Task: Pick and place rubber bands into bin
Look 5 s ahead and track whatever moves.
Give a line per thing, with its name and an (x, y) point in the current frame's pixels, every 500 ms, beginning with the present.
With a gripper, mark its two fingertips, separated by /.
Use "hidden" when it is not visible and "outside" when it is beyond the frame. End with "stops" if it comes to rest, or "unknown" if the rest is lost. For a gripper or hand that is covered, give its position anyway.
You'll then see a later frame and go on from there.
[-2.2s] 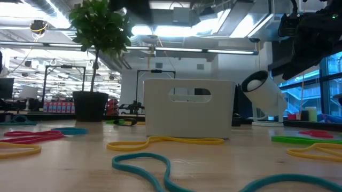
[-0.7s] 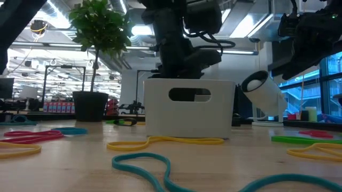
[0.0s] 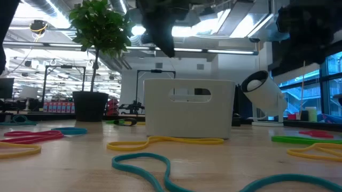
green rubber band: (309, 140) (309, 140) (309, 140) (309, 140) (293, 94) (258, 41) (202, 78) hidden hidden hidden hidden
robot's left gripper: (171, 57)/(171, 57) (117, 67)/(117, 67) (94, 59)/(94, 59) (92, 58)/(92, 58) (92, 58)/(92, 58) (93, 58)/(93, 58) (93, 58)/(93, 58) (94, 58)/(94, 58) (97, 58)/(97, 58) (99, 53)/(99, 53) (92, 65)/(92, 65)
robot's right gripper: (279, 68)/(279, 68) (298, 61)/(298, 61) (321, 112)/(325, 111) (322, 151)/(327, 149) outside (252, 32)/(252, 32) (205, 91)/(205, 91) (191, 104)/(194, 104) (190, 95)/(196, 96) (222, 45)/(222, 46) (291, 70)/(291, 71)

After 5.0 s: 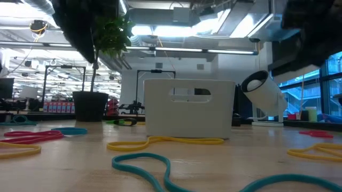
blue rubber band: (69, 131) (69, 131) (68, 127) (85, 96) (140, 59) (179, 68) hidden hidden hidden hidden hidden
robot's left gripper: (92, 65)/(92, 65) (78, 110)/(78, 110) (58, 138)/(58, 140) (76, 83)/(76, 83) (160, 38)/(160, 38) (184, 91)/(185, 91) (181, 107)/(184, 107) (182, 86)/(187, 83) (147, 64)/(147, 64) (106, 100)/(106, 100) (97, 111)/(97, 111)
robot's right gripper: (291, 70)/(291, 71) (297, 84)/(297, 84) (299, 82)/(299, 83) (299, 83)/(299, 83) (299, 83)/(299, 83) (299, 83)/(299, 84) (299, 83)/(299, 84) (299, 82)/(298, 83) (292, 79)/(292, 80) (221, 62)/(221, 62) (198, 101)/(203, 102)

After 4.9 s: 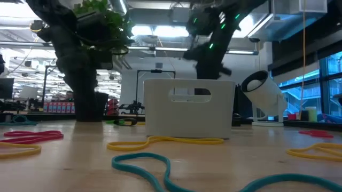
pink rubber band: hidden hidden hidden (215, 73) (186, 63) hidden hidden hidden hidden hidden hidden
robot's left gripper: (96, 111)/(96, 111) (99, 111)/(99, 111) (98, 111)/(98, 111) (99, 111)/(98, 111) (105, 108)/(105, 108) (105, 108)/(105, 108) (104, 108)/(104, 108) (87, 105)/(82, 105) (72, 109)/(69, 109) (36, 105)/(29, 105) (21, 118)/(13, 119)
robot's right gripper: (197, 92)/(200, 93) (205, 122)/(212, 122) (214, 132)/(215, 132) (211, 89)/(211, 89) (193, 41)/(193, 41) (184, 80)/(184, 80) (183, 101)/(188, 102) (197, 71)/(202, 74) (213, 70)/(218, 72) stops

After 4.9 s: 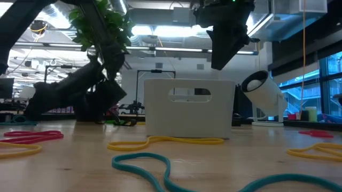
teal rubber band: (19, 121) (21, 122) (42, 107) (90, 61) (152, 59) (182, 90) hidden hidden hidden hidden hidden
robot's left gripper: (29, 115)/(22, 116) (14, 123)/(12, 123) (44, 104)/(44, 104) (105, 56)/(105, 56) (175, 40)/(175, 40) (193, 99)/(193, 99) (191, 108)/(198, 104) (187, 85)/(193, 81) (171, 76)/(171, 76) (125, 69)/(125, 69) (89, 65)/(89, 64)
robot's right gripper: (213, 69)/(218, 70) (214, 69)/(218, 70) (244, 62)/(245, 61) (280, 59)/(277, 67) (286, 81)/(284, 86) (286, 73)/(283, 79) (286, 72)/(284, 79) (285, 70)/(282, 76) (281, 71)/(280, 75) (306, 62)/(306, 62) outside

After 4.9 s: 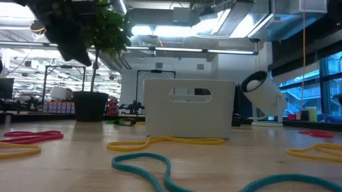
robot's left gripper: (91, 66)/(91, 66) (84, 63)/(84, 63) (82, 62)/(82, 62) (83, 62)/(83, 62) (85, 61)/(85, 61) (85, 61)/(85, 61) (88, 62)/(87, 61) (95, 56)/(91, 49) (97, 59)/(95, 55) (51, 109)/(42, 110) (37, 148)/(30, 152)
robot's right gripper: outside outside outside outside (213, 40)/(213, 40) (185, 96)/(186, 96) (186, 95)/(194, 97) (230, 39)/(234, 43) (322, 73)/(321, 75) outside outside

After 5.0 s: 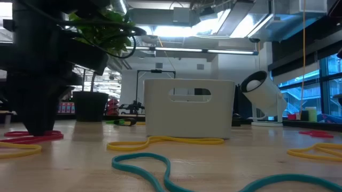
pink rubber band: (32, 137) (63, 81) (127, 48) (179, 54) (190, 90) hidden hidden hidden hidden hidden hidden
robot's left gripper: (37, 148)/(30, 152) (54, 85)/(54, 85) (139, 24)/(139, 24) (184, 43)/(184, 43) (192, 100)/(192, 100) (189, 105)/(194, 105) (176, 58)/(177, 57) (145, 36)/(145, 36) (107, 41)/(107, 41) (89, 60)/(89, 60) (85, 43)/(85, 43)
robot's right gripper: outside outside outside outside outside outside outside outside (304, 52)/(304, 53) outside outside

